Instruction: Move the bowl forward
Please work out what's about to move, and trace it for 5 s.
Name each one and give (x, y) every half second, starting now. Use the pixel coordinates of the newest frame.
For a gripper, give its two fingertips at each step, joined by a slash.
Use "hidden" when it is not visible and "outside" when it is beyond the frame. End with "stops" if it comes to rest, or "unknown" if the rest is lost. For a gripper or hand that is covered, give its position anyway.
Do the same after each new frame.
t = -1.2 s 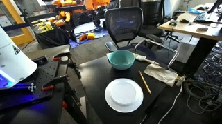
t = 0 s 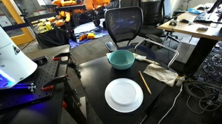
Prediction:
gripper: outside/(69, 1) (91, 9)/(89, 8) (108, 26)/(108, 20) (117, 45)/(117, 37) (119, 50)/(119, 42) (118, 54)/(118, 46) (119, 63)/(120, 53) (119, 68)/(120, 58) (119, 71)/(120, 61) (120, 70)/(120, 66) (120, 68)/(120, 67)

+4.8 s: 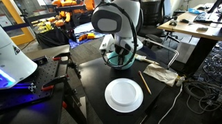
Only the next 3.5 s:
teal bowl: (122, 60) (122, 61) (116, 63) (110, 64) (105, 65) (101, 65) (97, 65) (97, 65)
gripper: (120, 69)/(120, 68) (121, 69)/(121, 68) (118, 72)/(118, 71) (114, 73)/(114, 73) (111, 73)/(111, 72) (108, 72)/(108, 72) (104, 74)/(102, 72) (108, 75)/(102, 68)

